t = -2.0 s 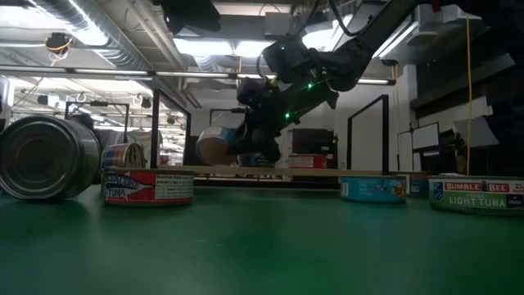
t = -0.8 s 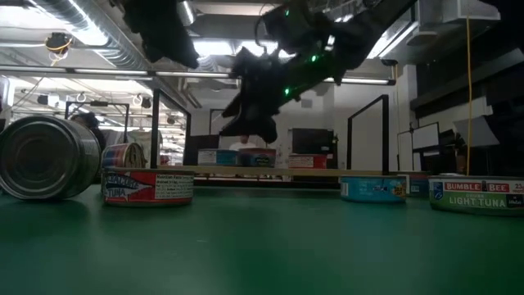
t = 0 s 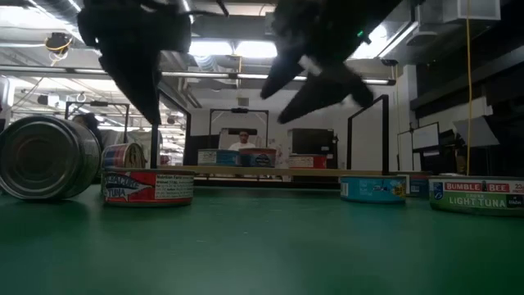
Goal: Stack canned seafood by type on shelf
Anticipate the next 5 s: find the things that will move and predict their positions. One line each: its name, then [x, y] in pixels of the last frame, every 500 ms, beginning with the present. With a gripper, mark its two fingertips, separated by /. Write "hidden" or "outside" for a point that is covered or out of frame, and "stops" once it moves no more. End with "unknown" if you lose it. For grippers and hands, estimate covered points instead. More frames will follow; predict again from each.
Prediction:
robot's left gripper: [157, 127]/[156, 125] [155, 152]/[154, 152] [147, 170]/[146, 171] [149, 168]/[148, 170] [149, 170]/[149, 174] [146, 181]/[146, 184] [150, 179]/[150, 179] [172, 165]/[172, 165] [201, 154]/[201, 154] [228, 142]/[228, 142] [237, 136]/[237, 136]
robot's right gripper: [281, 119]/[265, 97] [333, 79]/[315, 67] [363, 79]/[340, 75] [363, 79]/[340, 75] [363, 79]/[340, 75] [362, 75]/[338, 73] [355, 70]/[332, 69] [338, 78]/[319, 76] [305, 100]/[289, 88] [259, 154]/[248, 124] [252, 163]/[244, 133]

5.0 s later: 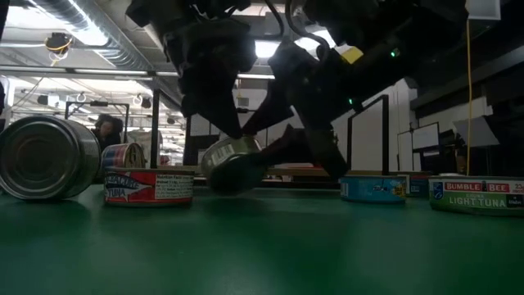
green tuna can: [234, 166] [240, 164] [247, 159] [249, 141] [255, 137] [262, 150] [262, 150] [263, 151] [264, 153] [263, 153] [260, 158]
robot's left gripper: [237, 136]/[237, 136] [241, 133]/[241, 133] [248, 129]/[249, 126] [220, 110]/[220, 103] [207, 95]/[206, 88] [209, 96]/[209, 90] [217, 91]/[217, 85] stops
robot's right gripper: [252, 163]/[244, 133] [255, 169]/[247, 143] [254, 162]/[250, 148] [252, 141]/[250, 127] [260, 139]/[258, 125] [268, 158]/[264, 143] [267, 158]/[264, 143] [267, 158]/[264, 142] [270, 166]/[266, 140] [270, 160]/[264, 137] [273, 155]/[265, 133]

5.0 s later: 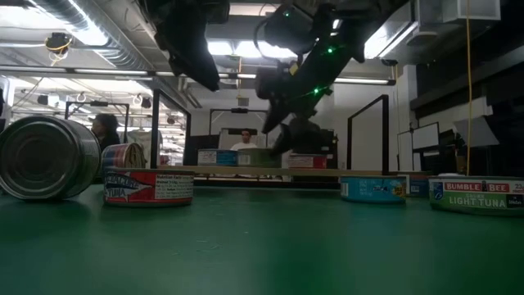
red albacore tuna can: [148, 188] [148, 188] [148, 188] [148, 188] [148, 187] [148, 186] [147, 185] [158, 185] [195, 177] [221, 171] [240, 167]
robot's left gripper: [215, 89]/[215, 82] [199, 73]/[195, 62] [162, 100]/[148, 89] [157, 159]/[144, 158] [157, 170]/[149, 171] [160, 174]/[153, 178] [151, 176]/[144, 181] [154, 176]/[154, 176] [200, 155]/[200, 155] [239, 136]/[239, 136] [249, 130]/[249, 130]
robot's right gripper: [273, 155]/[265, 133] [279, 149]/[270, 125] [286, 150]/[260, 123] [299, 151]/[259, 126] [299, 151]/[259, 126] [299, 151]/[259, 126] [299, 151]/[258, 126] [291, 147]/[253, 122] [264, 129]/[237, 104] [272, 141]/[246, 117] [283, 161]/[253, 135]

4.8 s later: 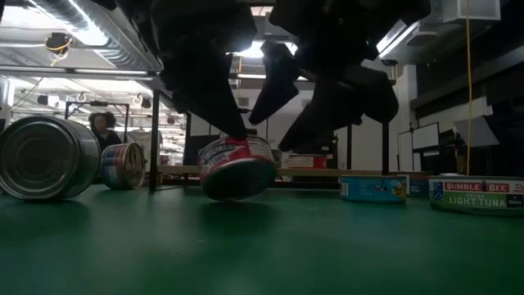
red albacore tuna can: [237, 168] [245, 166] [244, 163] [243, 162] [245, 152] [253, 127] [260, 103] [280, 117] [299, 130] [310, 139] [308, 139]
robot's left gripper: [241, 136]/[241, 136] [250, 129]/[250, 129] [250, 128]/[250, 128] [250, 129]/[251, 127] [249, 107]/[251, 97] [239, 54]/[239, 38] [223, 34]/[222, 19] [221, 36]/[219, 22] stops
robot's right gripper: [282, 149]/[253, 124] [281, 174]/[255, 145] [276, 169]/[263, 154] [273, 166]/[263, 155] [266, 156]/[258, 145] [267, 137]/[261, 126] [284, 107]/[277, 96] [323, 122]/[318, 114] [324, 137]/[322, 131] [318, 138]/[316, 132] [317, 141]/[314, 134]

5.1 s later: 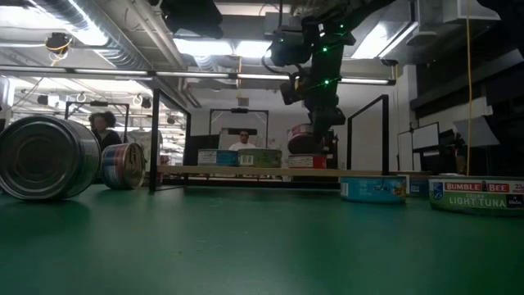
large silver can: [48, 158] [48, 158] [48, 158] [48, 158] [48, 158] [48, 158] [48, 158] [57, 158] [77, 157] [223, 90] [270, 69]
robot's left gripper: [222, 36]/[220, 23] [222, 37]/[220, 23] [217, 30]/[213, 14] [122, 53]/[103, 30] [94, 81]/[82, 66] [89, 94]/[72, 81] [78, 119]/[40, 109] [61, 141]/[25, 138] [89, 136]/[70, 131] [219, 74]/[211, 78] [262, 58]/[258, 68]
robot's right gripper: [317, 141]/[314, 134] [317, 145]/[313, 135] [322, 142]/[317, 133] [322, 129]/[314, 119] [322, 122]/[310, 111] [323, 121]/[310, 110] [323, 121]/[311, 110] [336, 121]/[322, 113] [352, 90]/[343, 86] [381, 93]/[372, 88] [385, 97]/[375, 92]

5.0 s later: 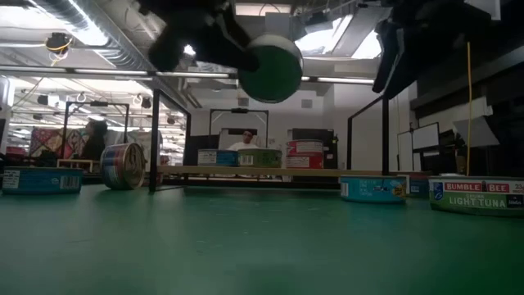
large silver can: [270, 69] [285, 99] [300, 129] [309, 148] [309, 149] [308, 150] [308, 151] [307, 153] [307, 160] stops
robot's left gripper: [262, 58]/[258, 68] [290, 110]/[288, 124] [300, 138]/[301, 151] [302, 143]/[303, 156] [302, 141]/[304, 153] [300, 141]/[303, 157] [300, 140]/[305, 157] [297, 142]/[306, 155] [299, 140]/[305, 156] [318, 125]/[325, 141] [334, 100]/[344, 108]
robot's right gripper: [385, 97]/[375, 92] [376, 93]/[367, 88] [371, 90]/[364, 86] stops

